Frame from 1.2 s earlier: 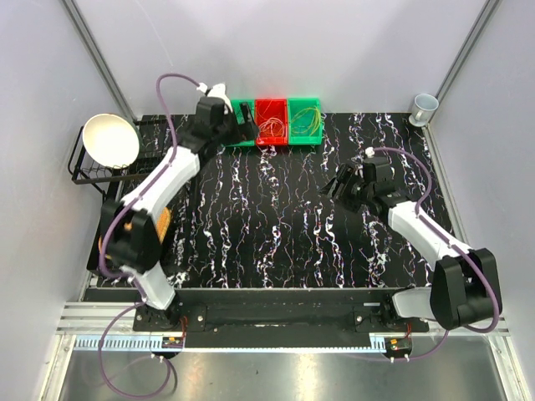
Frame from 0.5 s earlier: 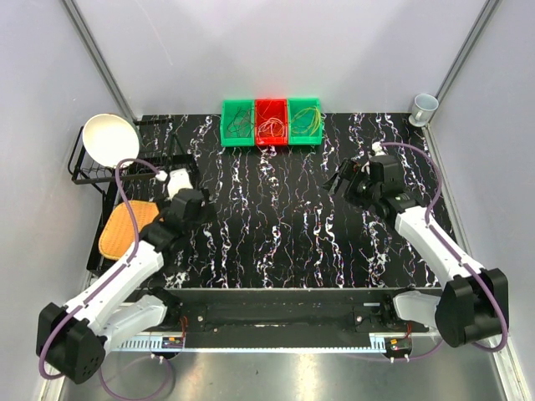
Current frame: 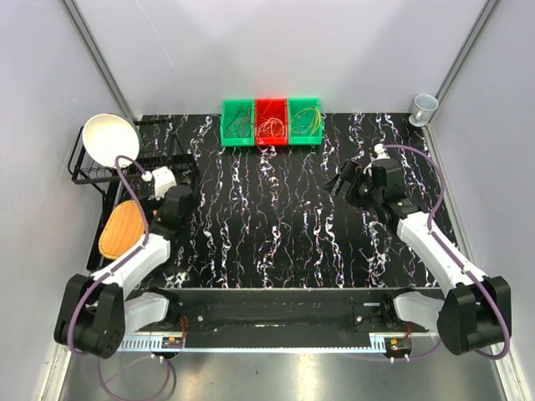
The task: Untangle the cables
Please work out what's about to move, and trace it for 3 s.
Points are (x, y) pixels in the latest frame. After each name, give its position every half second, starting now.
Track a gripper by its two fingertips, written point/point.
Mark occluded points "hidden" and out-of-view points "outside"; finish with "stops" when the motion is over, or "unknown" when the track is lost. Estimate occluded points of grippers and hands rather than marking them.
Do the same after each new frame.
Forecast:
robot's left gripper: (151, 208)/(178, 197) (154, 194)/(182, 188) stops
robot's right gripper: (325, 187)/(346, 197) (322, 190)/(343, 199) (327, 185)/(348, 195) (346, 183)/(371, 189) (364, 185)/(391, 190) (375, 185)/(401, 191) (374, 183)/(399, 188)

